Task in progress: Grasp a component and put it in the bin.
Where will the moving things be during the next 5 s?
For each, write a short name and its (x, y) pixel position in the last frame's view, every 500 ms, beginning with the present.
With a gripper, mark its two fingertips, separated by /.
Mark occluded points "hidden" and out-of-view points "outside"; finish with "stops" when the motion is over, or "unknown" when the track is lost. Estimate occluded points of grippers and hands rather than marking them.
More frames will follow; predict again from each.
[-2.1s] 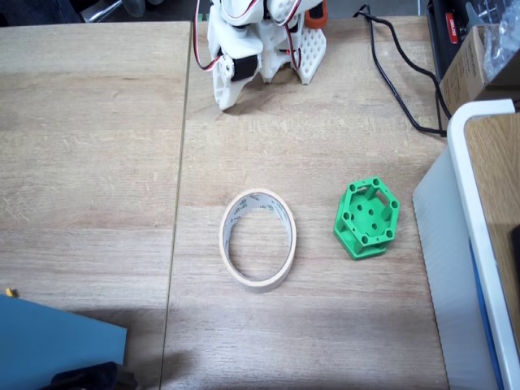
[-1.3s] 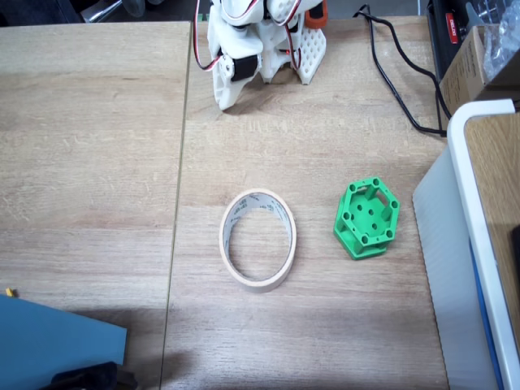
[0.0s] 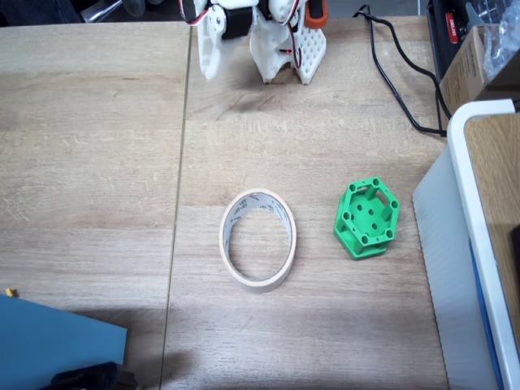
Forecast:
green hexagonal plastic component: (366, 218) (366, 218) (366, 218) (366, 218) (372, 224) (378, 230) (374, 226) (369, 222) (367, 218) (364, 214) (338, 214)
gripper: (205, 93)/(205, 93) (236, 131)/(237, 131) (310, 170)/(314, 171) (329, 177)/(348, 179) (360, 195)/(380, 194) (362, 198)/(382, 197) (353, 189)/(372, 188) (350, 188)/(359, 188) (351, 187)/(351, 187) (360, 187)/(360, 187) (345, 187)/(345, 187)

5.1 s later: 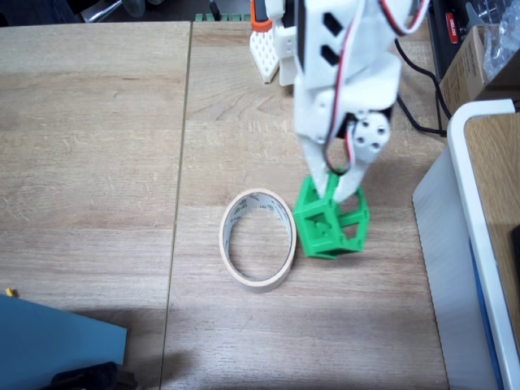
green hexagonal plastic component: (331, 214) (263, 214) (242, 214) (247, 221) (249, 224) (250, 228) (252, 232) (255, 234) stops
gripper: (332, 190)/(332, 190) (268, 193)/(269, 193) (246, 190)/(246, 190) (249, 197)/(249, 197) (251, 199)/(251, 199) (252, 200)/(261, 206) (252, 201)/(265, 209) (272, 203)/(288, 210) (270, 201)/(287, 208) (251, 174)/(270, 182) (176, 109)/(177, 110)

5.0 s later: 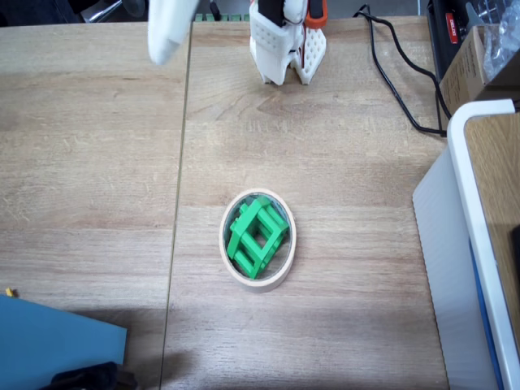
gripper: (176, 109)/(177, 110) (177, 96)/(177, 96) (194, 113)/(194, 113) (193, 132)/(193, 132) (197, 134)/(197, 134) stops

